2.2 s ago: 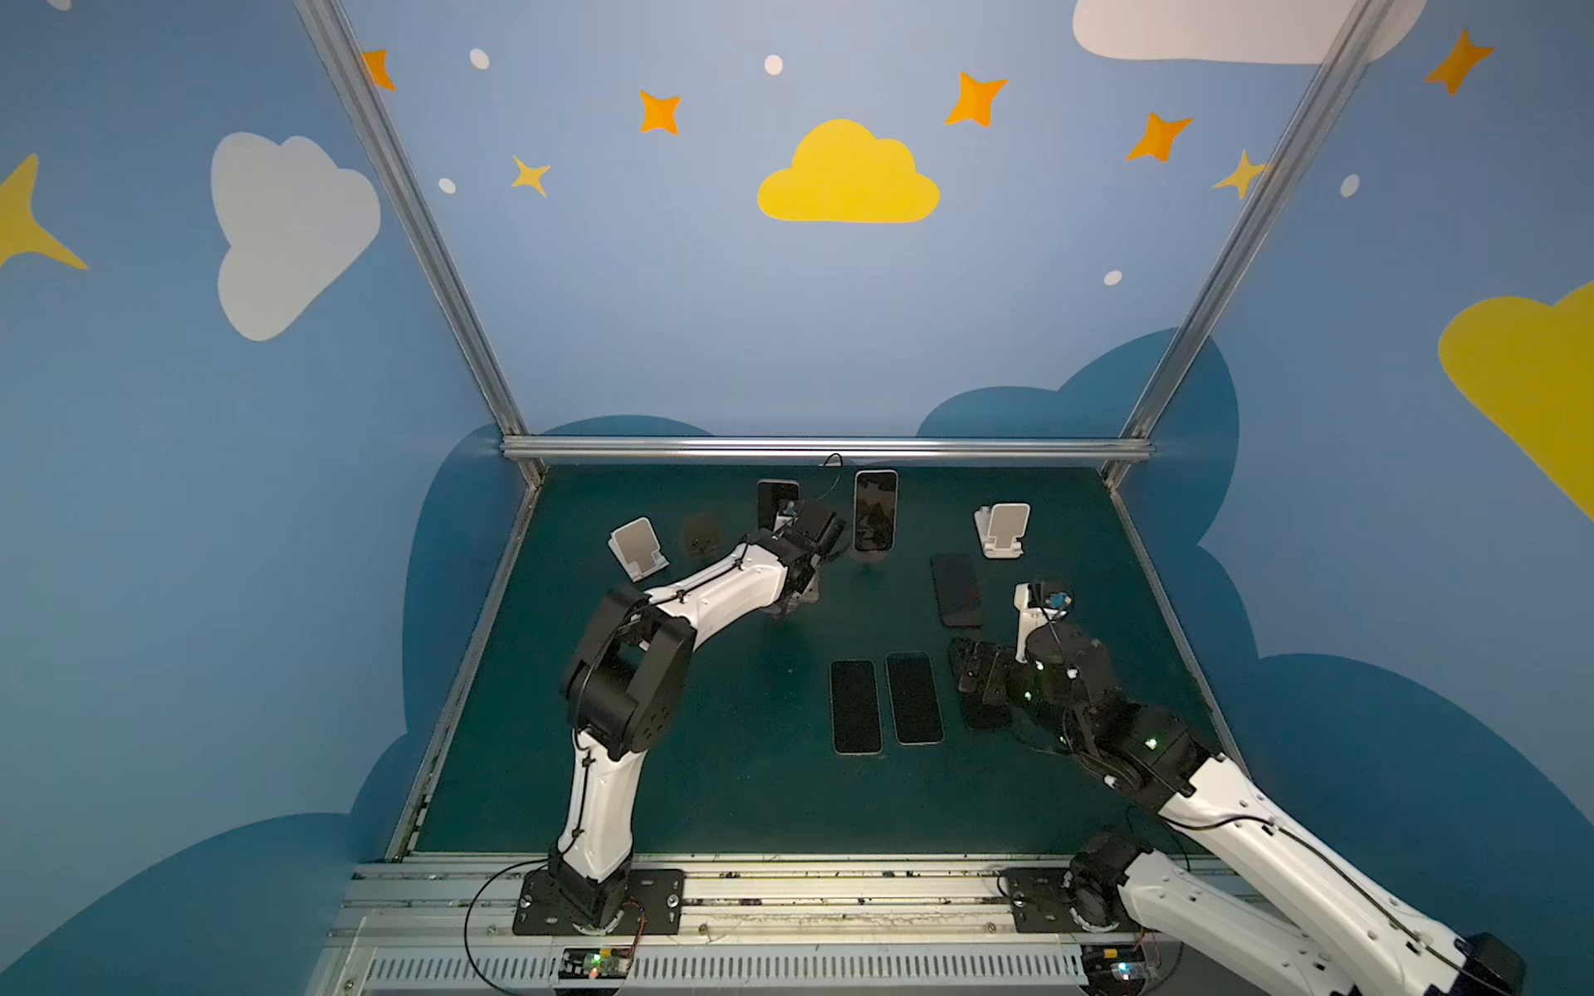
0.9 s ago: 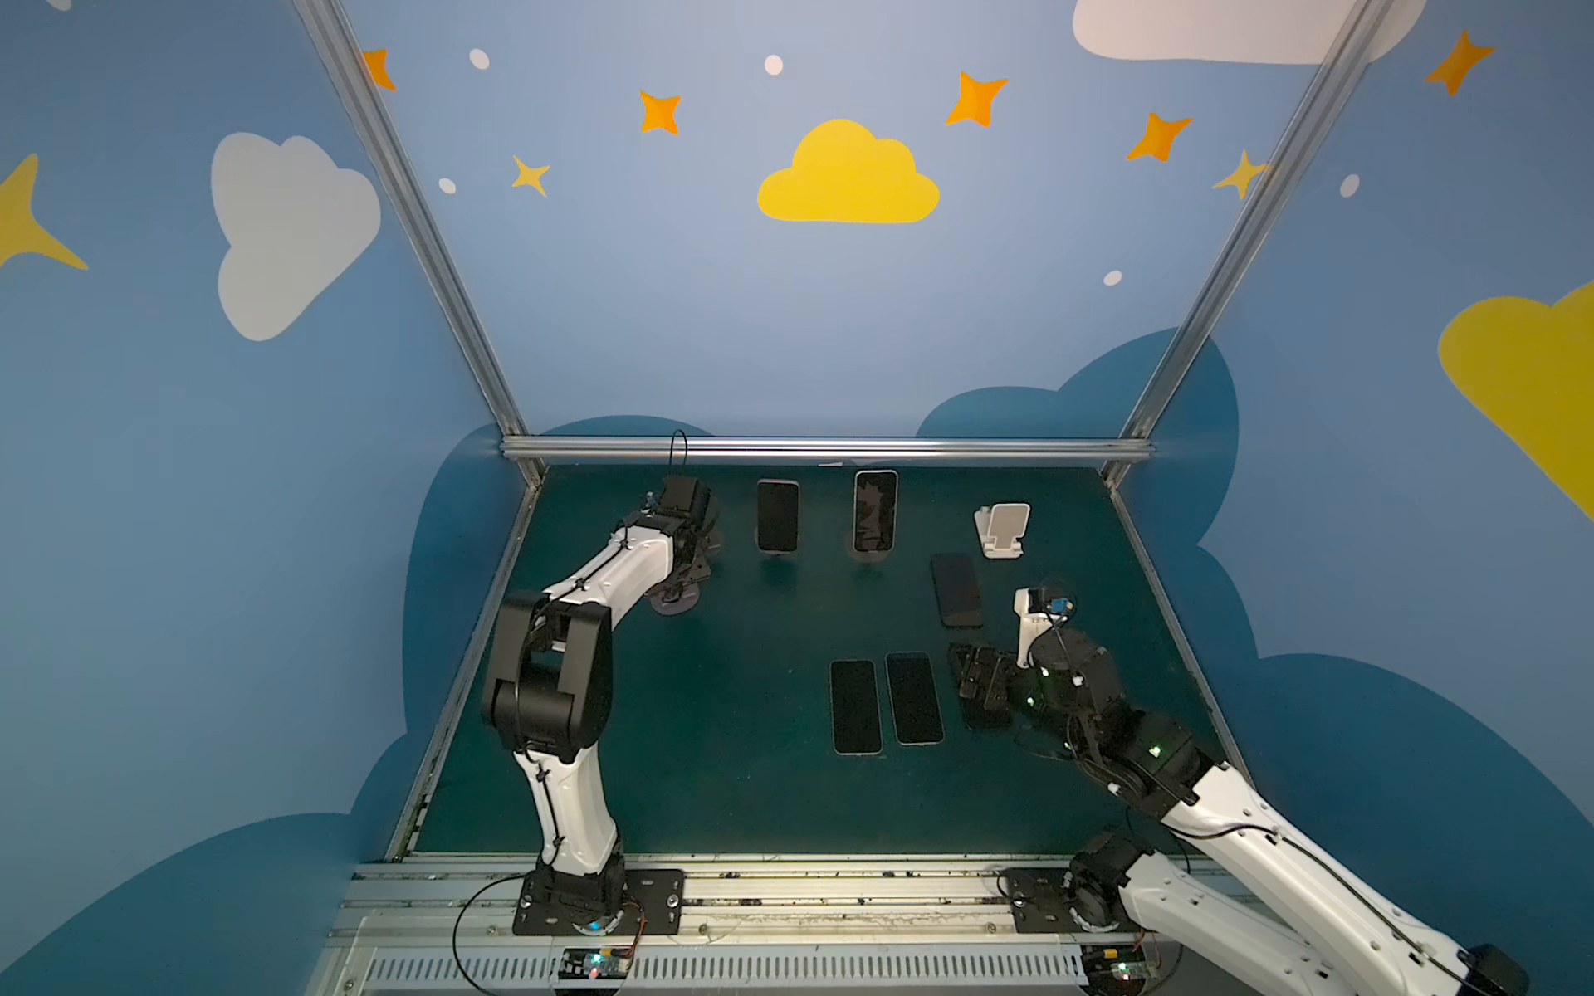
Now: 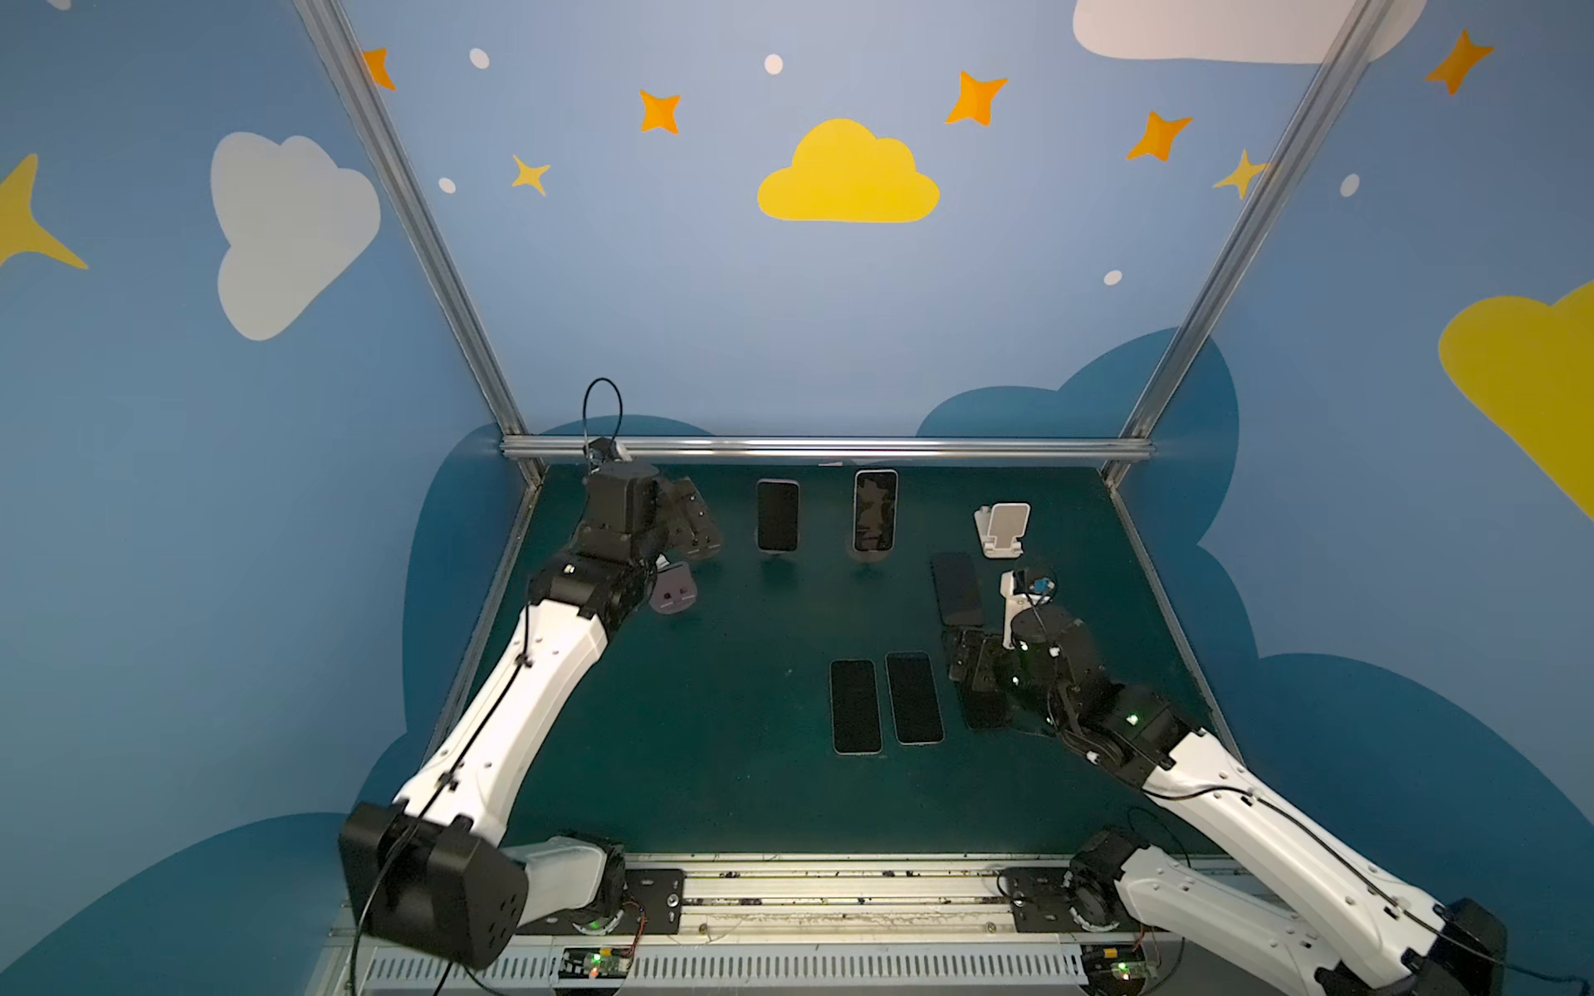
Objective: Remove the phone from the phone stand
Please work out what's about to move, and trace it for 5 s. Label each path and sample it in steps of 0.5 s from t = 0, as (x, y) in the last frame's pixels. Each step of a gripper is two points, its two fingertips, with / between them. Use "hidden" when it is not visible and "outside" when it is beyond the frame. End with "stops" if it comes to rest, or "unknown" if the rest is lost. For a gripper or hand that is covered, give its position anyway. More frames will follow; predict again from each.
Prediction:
left gripper: (677, 548)/(715, 550) (682, 523)/(712, 550) (682, 516)/(712, 545) (679, 518)/(709, 545) (679, 519)/(709, 545) (685, 517)/(715, 540) (693, 507)/(721, 532) stops
right gripper: (956, 677)/(954, 632) (907, 610)/(907, 573) (868, 554)/(876, 518) (861, 546)/(876, 510) (855, 533)/(885, 512) (848, 515)/(890, 514) stops

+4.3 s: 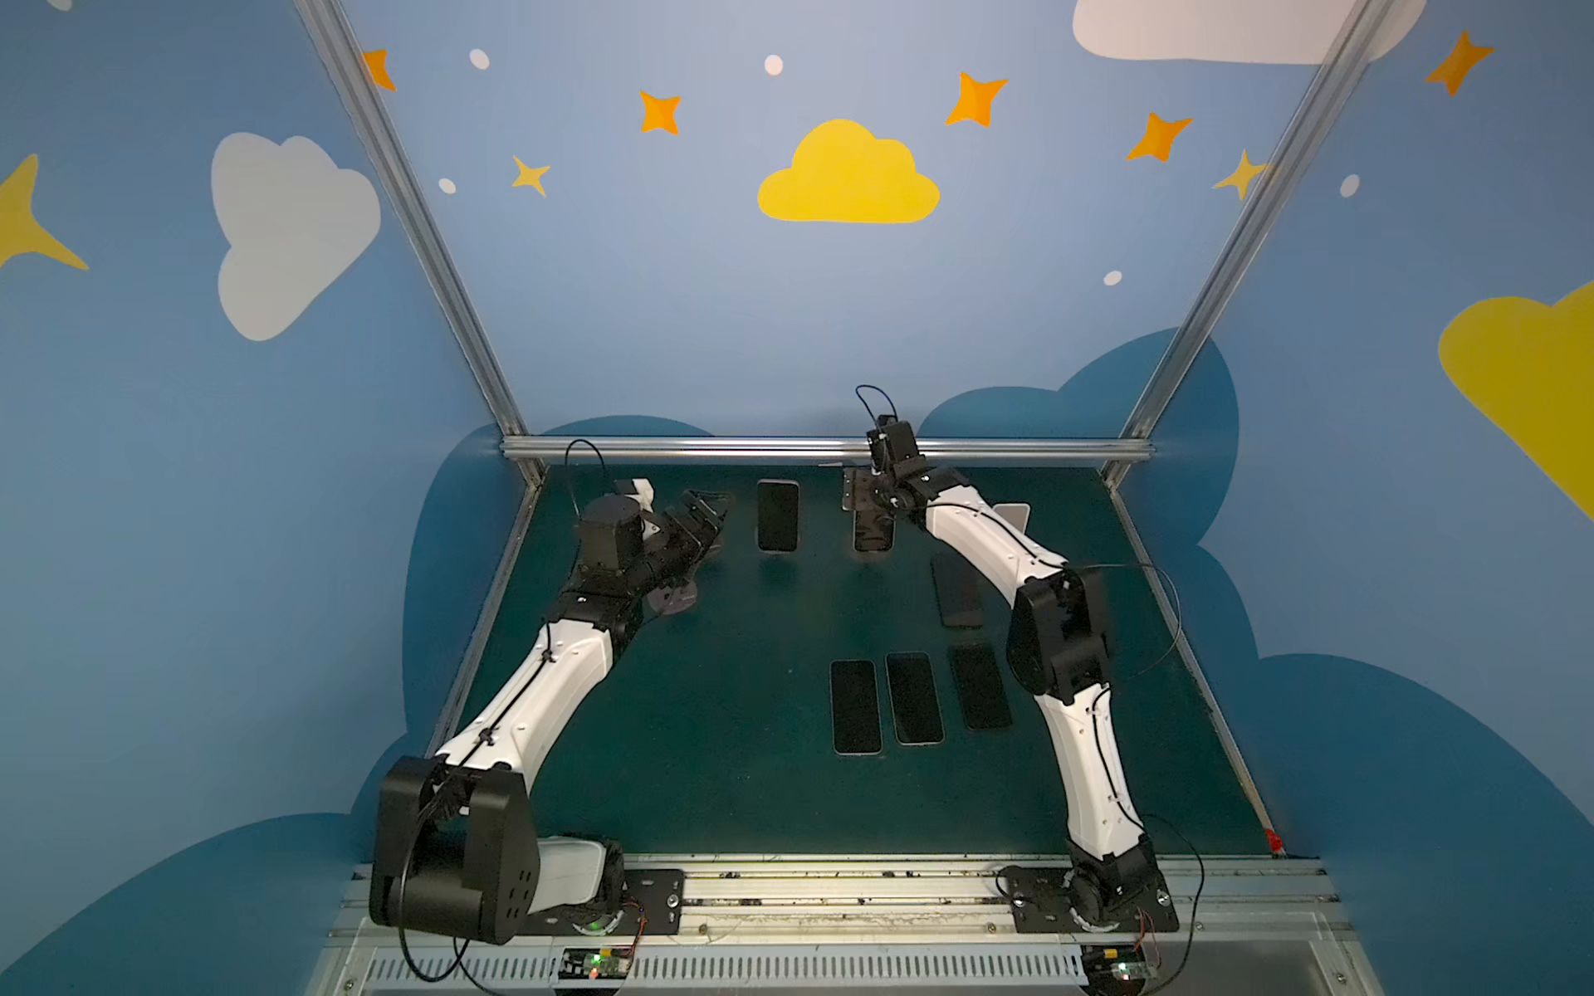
silver-edged black phone: (874, 510) (873, 510) (872, 510) (877, 500) (889, 525) (906, 575) (911, 588) (912, 593) (913, 597) (914, 602) (910, 611)
right gripper: (844, 505)/(894, 508) (847, 505)/(893, 508) (849, 505)/(892, 508) (856, 497)/(899, 499) (868, 520)/(911, 523) (884, 566)/(926, 569) (890, 575)/(931, 578) stops

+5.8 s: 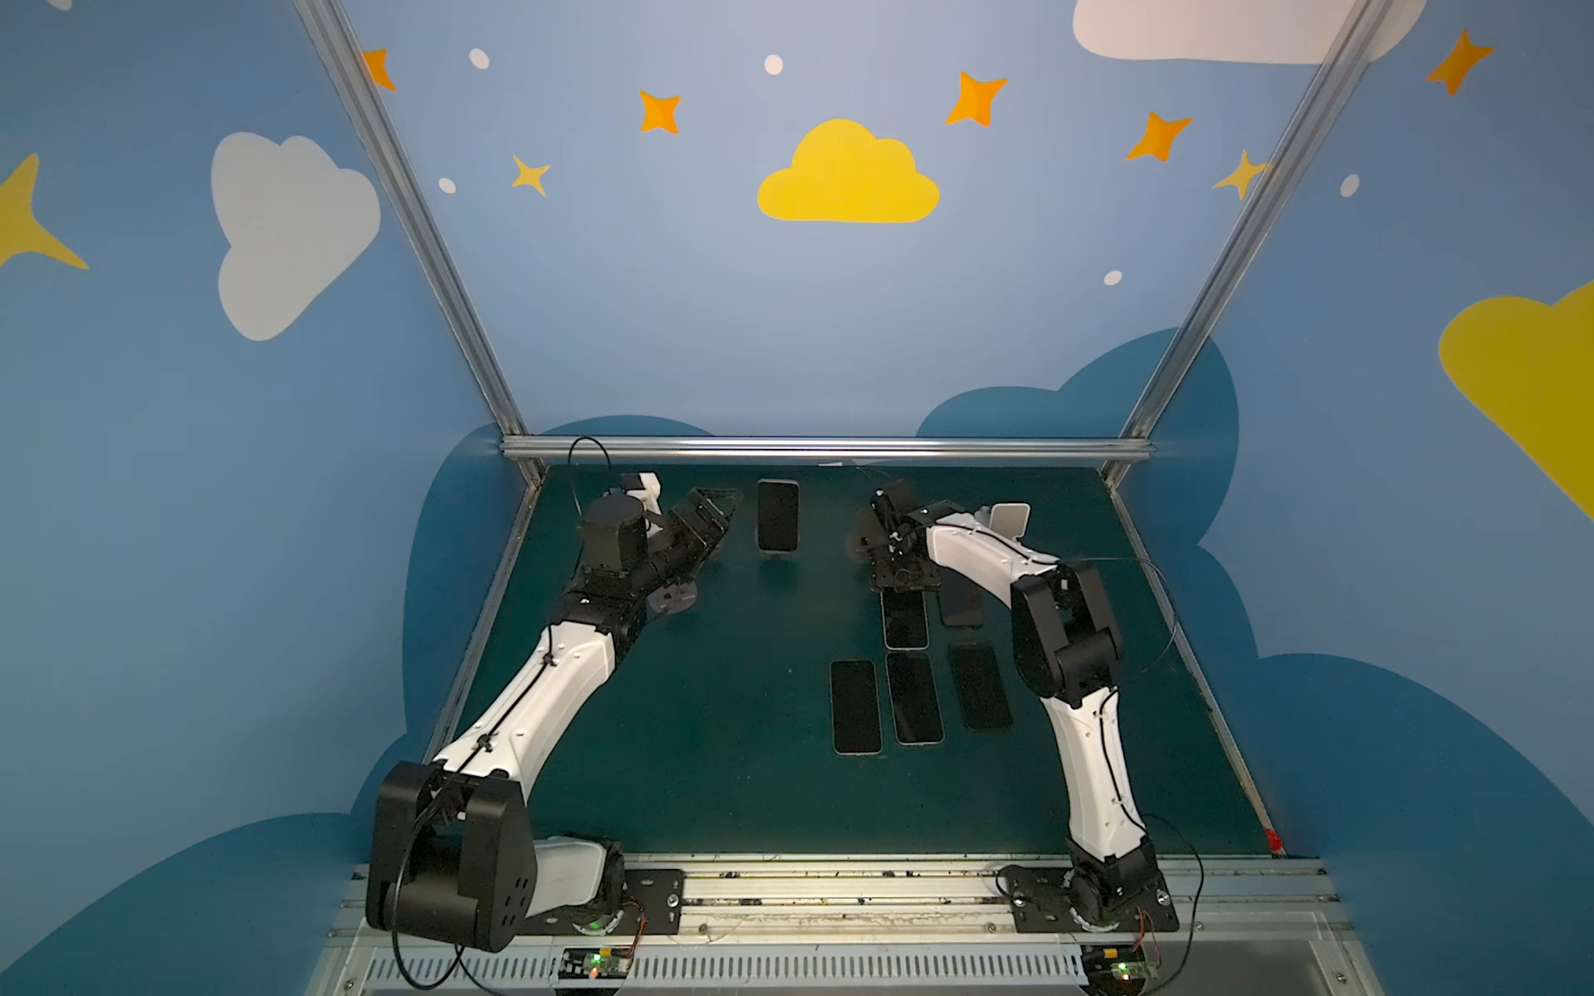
left gripper: (705, 496)/(730, 523) (706, 496)/(731, 523) (707, 496)/(732, 523) (732, 507)/(755, 537) (794, 535)/(812, 573) (884, 540)/(917, 548) (882, 535)/(915, 543) (869, 534)/(903, 544) (861, 531)/(892, 541) (863, 534)/(895, 544) (764, 539)/(798, 547)
right gripper: (879, 585)/(927, 585) (877, 583)/(928, 583) (875, 581)/(930, 581) (898, 606)/(940, 594) (959, 672)/(961, 630) (984, 690)/(986, 647) (980, 695)/(991, 656) (975, 697)/(987, 660) (970, 698)/(980, 660) stops

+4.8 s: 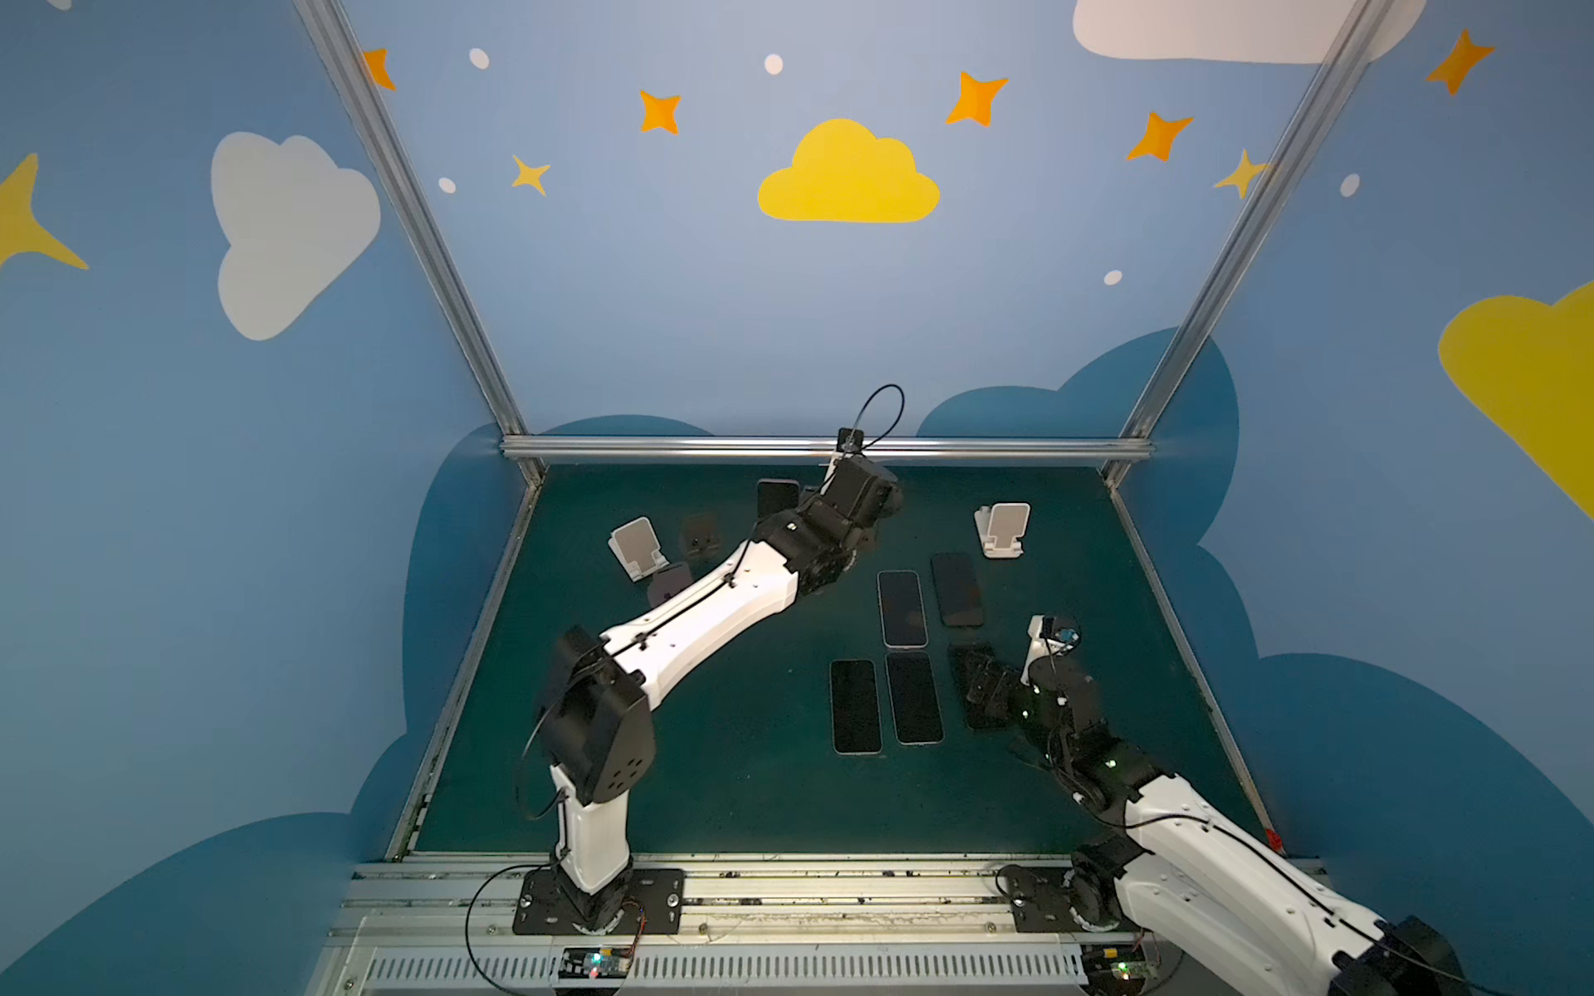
left gripper: (844, 530)/(877, 540) (643, 551)/(680, 557) (567, 567)/(606, 572) (568, 576)/(606, 581) (578, 584)/(616, 589) (578, 579)/(624, 584) (580, 528)/(621, 541) (578, 502)/(618, 526) (606, 468)/(641, 496) (643, 471)/(675, 503) (682, 481)/(712, 516)

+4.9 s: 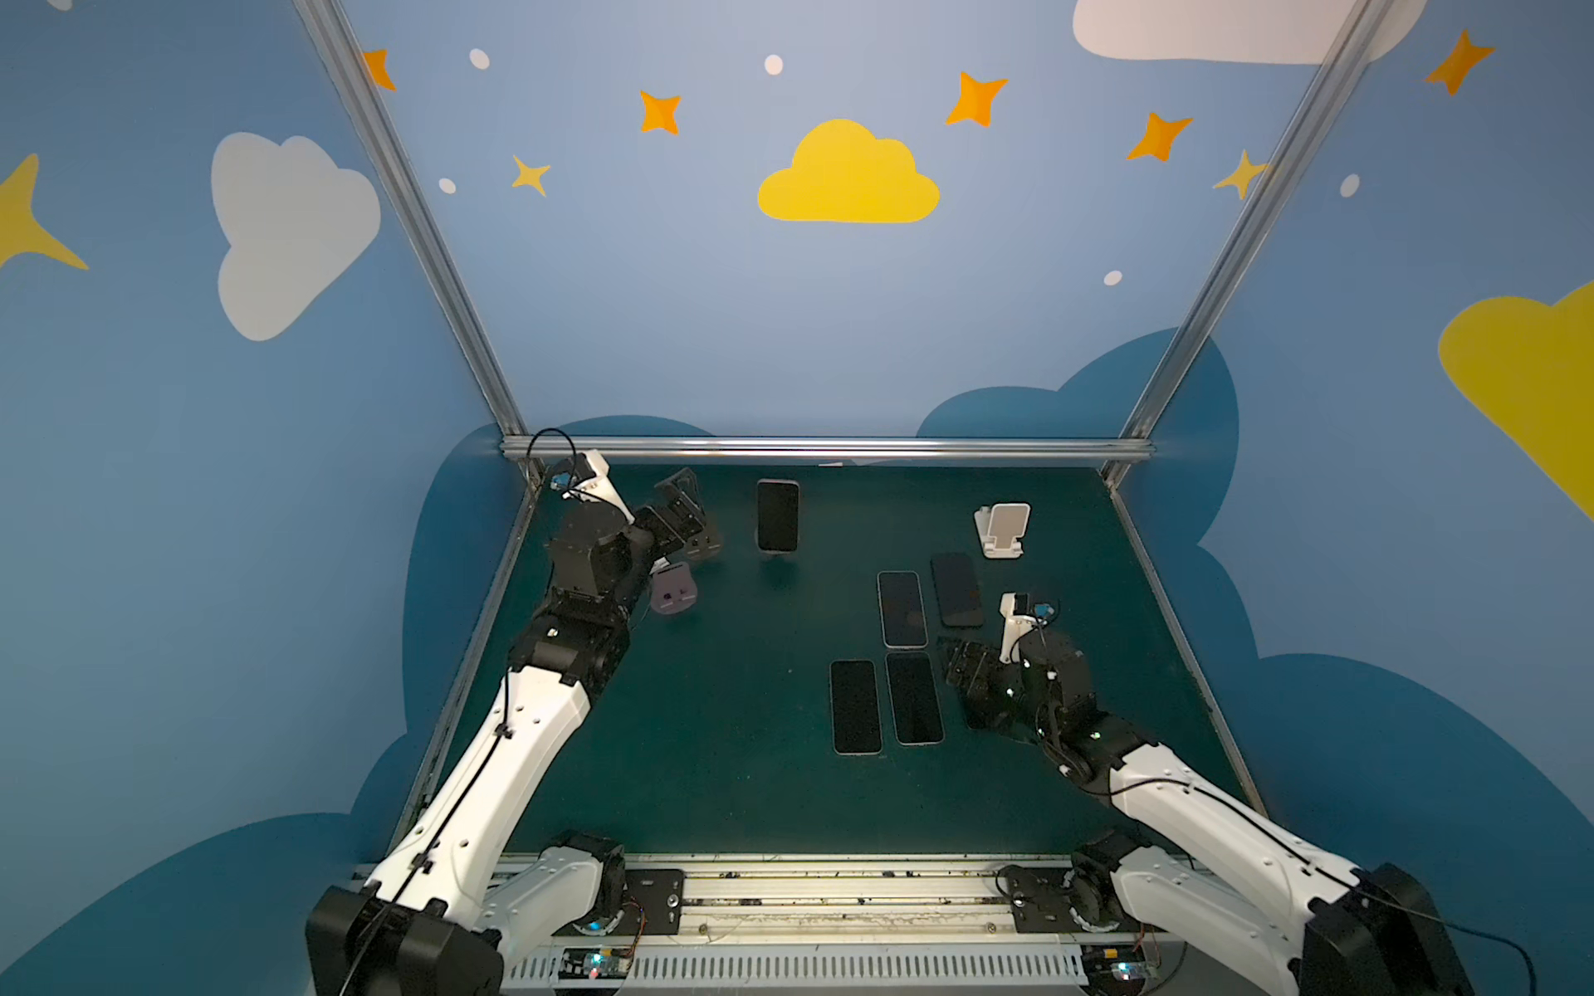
black phone: (777, 515) (777, 515) (777, 515) (777, 515) (777, 515) (777, 515) (777, 515) (777, 515) (775, 510) (801, 535) (821, 578)
left gripper: (673, 481)/(702, 518) (719, 482)/(750, 507) (755, 498)/(795, 509) (766, 511)/(815, 517) (763, 513)/(818, 520) (762, 513)/(817, 520) (761, 513)/(812, 519) (760, 513)/(807, 518) (757, 508)/(802, 513) (784, 525)/(829, 534) (807, 564)/(850, 572)

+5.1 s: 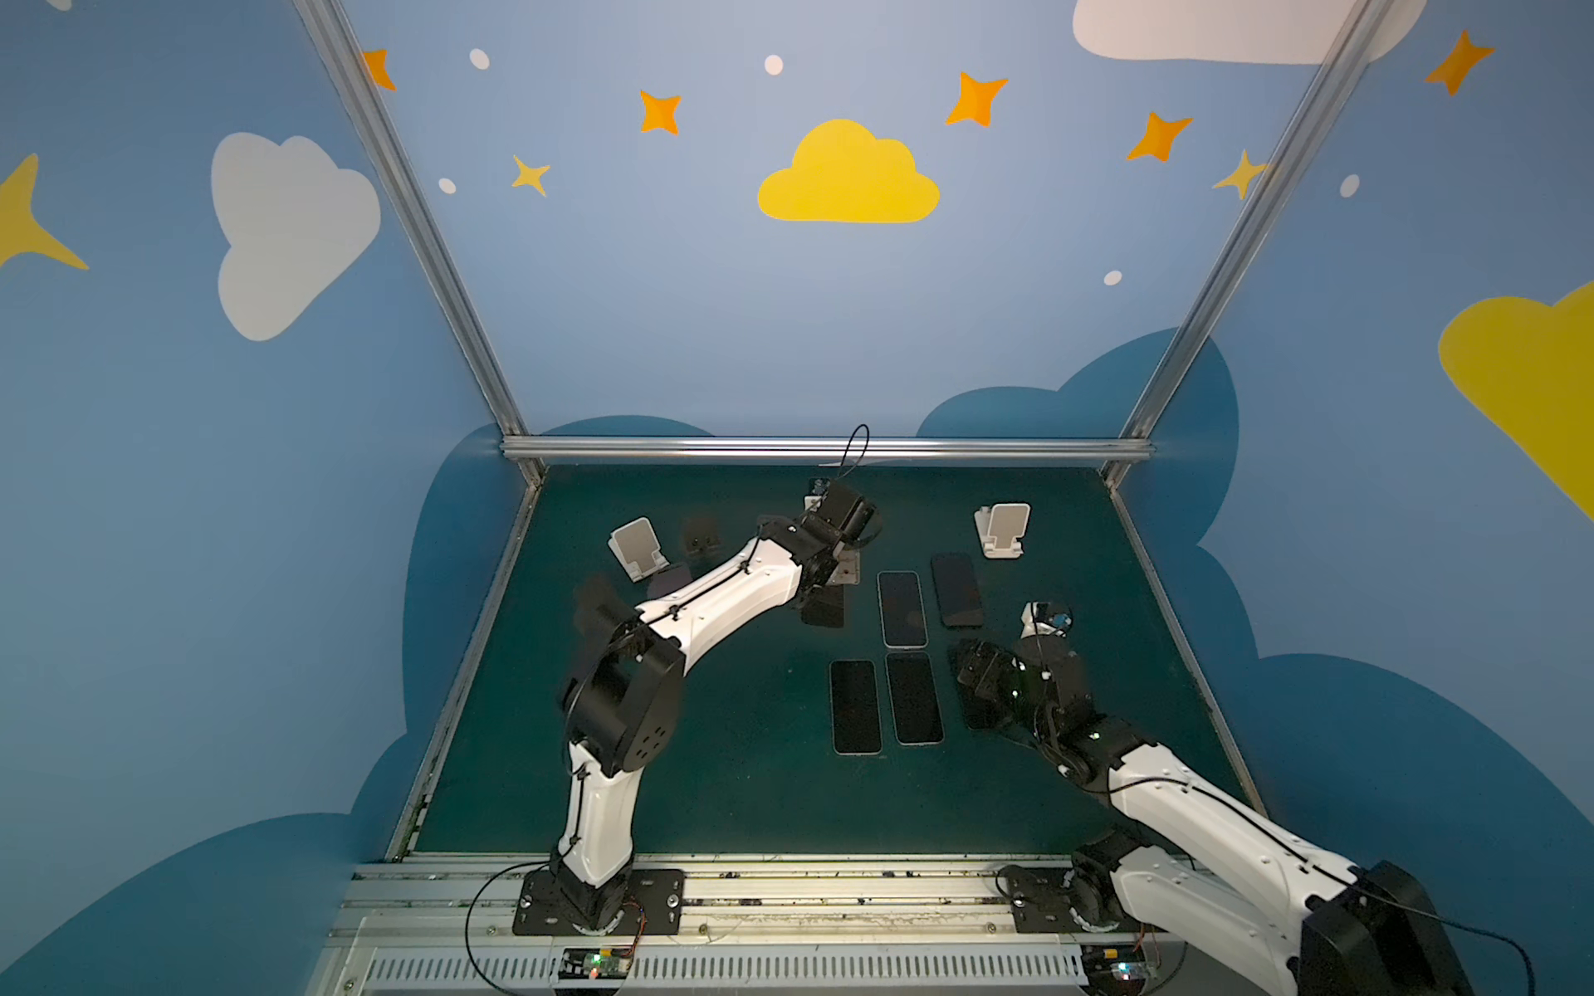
black phone: (824, 588) (839, 605) (844, 605) (849, 615) stops
left gripper: (812, 573)/(854, 580) (824, 583)/(869, 588) (829, 575)/(874, 580) (829, 583)/(874, 588) (829, 593)/(869, 603) (829, 593)/(873, 603) (831, 587)/(880, 595) (827, 580)/(877, 587) (794, 561)/(828, 587) (704, 595)/(734, 632) (581, 668)/(666, 657)
right gripper: (956, 682)/(966, 645) (956, 682)/(966, 645) (956, 682)/(966, 645) (956, 682)/(966, 645) (959, 682)/(969, 642) (959, 682)/(969, 642) (959, 682)/(969, 642) (959, 682)/(969, 642) (963, 670)/(972, 629) (969, 631)/(974, 583) (966, 642)/(961, 593)

